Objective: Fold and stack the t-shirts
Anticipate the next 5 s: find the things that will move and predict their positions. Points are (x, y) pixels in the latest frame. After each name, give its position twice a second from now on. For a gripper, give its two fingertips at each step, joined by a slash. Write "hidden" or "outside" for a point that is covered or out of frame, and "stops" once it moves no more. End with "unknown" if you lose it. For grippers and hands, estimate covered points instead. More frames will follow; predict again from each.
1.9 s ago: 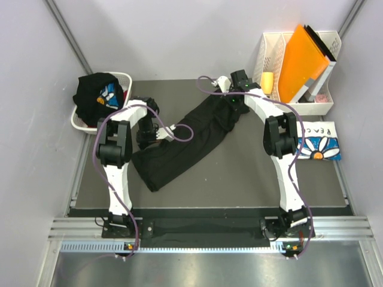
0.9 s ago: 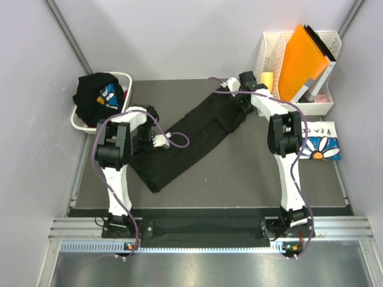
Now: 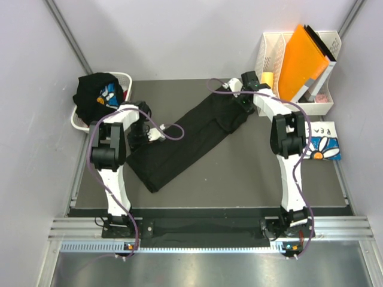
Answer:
robot's left gripper: (133, 153)/(133, 153) (134, 145)/(134, 146) (136, 136)/(136, 136) (137, 131)/(137, 131) (137, 133)/(137, 133) (137, 131)/(137, 131) (138, 130)/(138, 130) (127, 118)/(127, 118) (126, 120)/(126, 120) (126, 119)/(126, 119) (131, 124)/(134, 129)
robot's right gripper: (246, 109)/(246, 109) (246, 98)/(246, 98) (230, 105)/(230, 105) (228, 109)/(228, 109) (228, 109)/(228, 109) (227, 103)/(227, 103) (224, 101)/(224, 101) (213, 103)/(213, 103) (219, 102)/(219, 102) (231, 100)/(231, 99) (237, 83)/(245, 78)

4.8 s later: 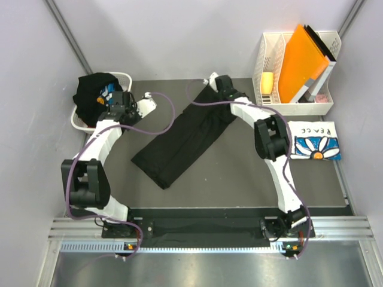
black t-shirt: (190, 133) (190, 133) (190, 133) (190, 133) (190, 133) (190, 133) (190, 133) (190, 133) (192, 135) (198, 137) (203, 141)
robot's left gripper: (129, 119)/(130, 121) (120, 116)/(134, 130) (98, 102)/(119, 115) (80, 105)/(106, 115) (88, 113)/(112, 124) (92, 115)/(115, 127) (92, 115)/(115, 127) (92, 116)/(116, 128) (93, 114)/(116, 127) (100, 105)/(122, 118) (105, 102)/(126, 116)
robot's right gripper: (234, 94)/(235, 94) (228, 92)/(228, 92) (200, 124)/(200, 124) (179, 153)/(179, 153) (170, 160)/(170, 160) (168, 156)/(168, 156) (164, 163)/(164, 163) (157, 156)/(157, 155) (162, 164)/(162, 164) (180, 181)/(180, 181) (194, 189)/(194, 189)

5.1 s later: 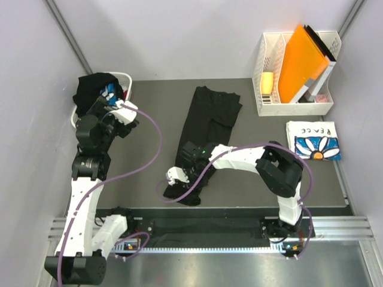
black t-shirt: (204, 142) (202, 138) (199, 137) (197, 138) (197, 138) (197, 138) (197, 138) (197, 138) (197, 138) (196, 139) (195, 144)
robot's left gripper: (105, 101)/(126, 115) (106, 101)/(127, 115) (105, 101)/(127, 115) (111, 106)/(131, 123) (124, 125)/(137, 144) (104, 126)/(124, 140) (92, 115)/(115, 128) (74, 110)/(101, 119) (74, 110)/(101, 119) (77, 108)/(103, 118) (84, 98)/(109, 110)
robot's right gripper: (196, 190)/(196, 190) (179, 183)/(179, 183) (177, 190)/(173, 174) (194, 183)/(191, 167) (203, 178)/(201, 165) (195, 189)/(193, 177) (190, 194)/(188, 183) (179, 203)/(177, 193) (176, 198)/(175, 194) (175, 196)/(175, 196) (187, 211)/(187, 211)

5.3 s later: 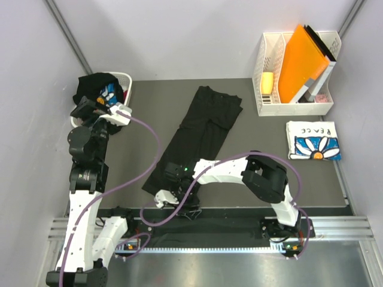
robot's left gripper: (86, 97)/(110, 109) (102, 104)/(123, 119) (102, 119)/(122, 133) (85, 123)/(110, 133) (80, 110)/(106, 119) (82, 108)/(108, 117) (84, 105)/(111, 115) (86, 102)/(112, 113) (87, 102)/(113, 112) stops
robot's right gripper: (192, 219)/(188, 209) (195, 184)/(192, 171) (200, 183)/(199, 169) (172, 187)/(172, 173) (162, 211)/(161, 193) (164, 205)/(164, 189) (164, 205)/(164, 189) (165, 205)/(165, 188) (164, 194)/(166, 177) (162, 200)/(163, 182) (164, 202)/(164, 184)

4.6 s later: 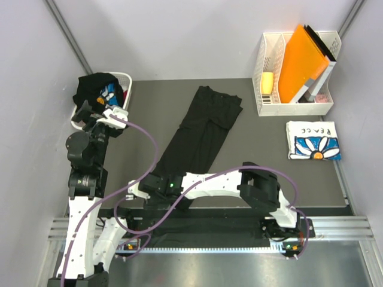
black t-shirt: (194, 146) (194, 146) (194, 146) (195, 146) (199, 145) (201, 143) (203, 139) (205, 134) (205, 131) (205, 128) (206, 126)
robot's left gripper: (88, 100)/(114, 111) (89, 100)/(115, 111) (90, 98)/(115, 109) (89, 94)/(114, 105) (91, 92)/(115, 103) (95, 88)/(119, 100) (97, 86)/(121, 99) stops
robot's right gripper: (162, 201)/(163, 182) (164, 202)/(165, 184) (161, 201)/(163, 184) (164, 194)/(164, 194) (175, 197)/(175, 196) (176, 191)/(176, 191) (178, 169)/(178, 169) (189, 154)/(189, 153) (186, 136)/(186, 135) (187, 126)/(187, 125) (194, 119)/(194, 119)

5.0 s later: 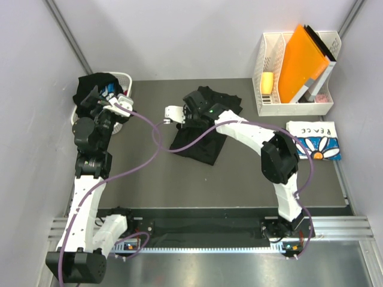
robot's left gripper: (98, 86)/(123, 98) (98, 86)/(123, 98) (98, 86)/(122, 98) (99, 87)/(123, 99) (105, 94)/(127, 108) (107, 97)/(128, 112) (106, 96)/(127, 111) (106, 96)/(127, 111) (106, 94)/(127, 109) (105, 94)/(127, 109) (110, 97)/(131, 113)
robot's right gripper: (194, 118)/(194, 118) (199, 116)/(199, 116) (201, 118)/(203, 107) (206, 121)/(211, 111) (214, 140)/(219, 131) (210, 137)/(215, 129) (211, 133)/(212, 131) (214, 131)/(214, 130) (218, 122)/(218, 121) (226, 117)/(226, 116) (226, 121)/(232, 112)

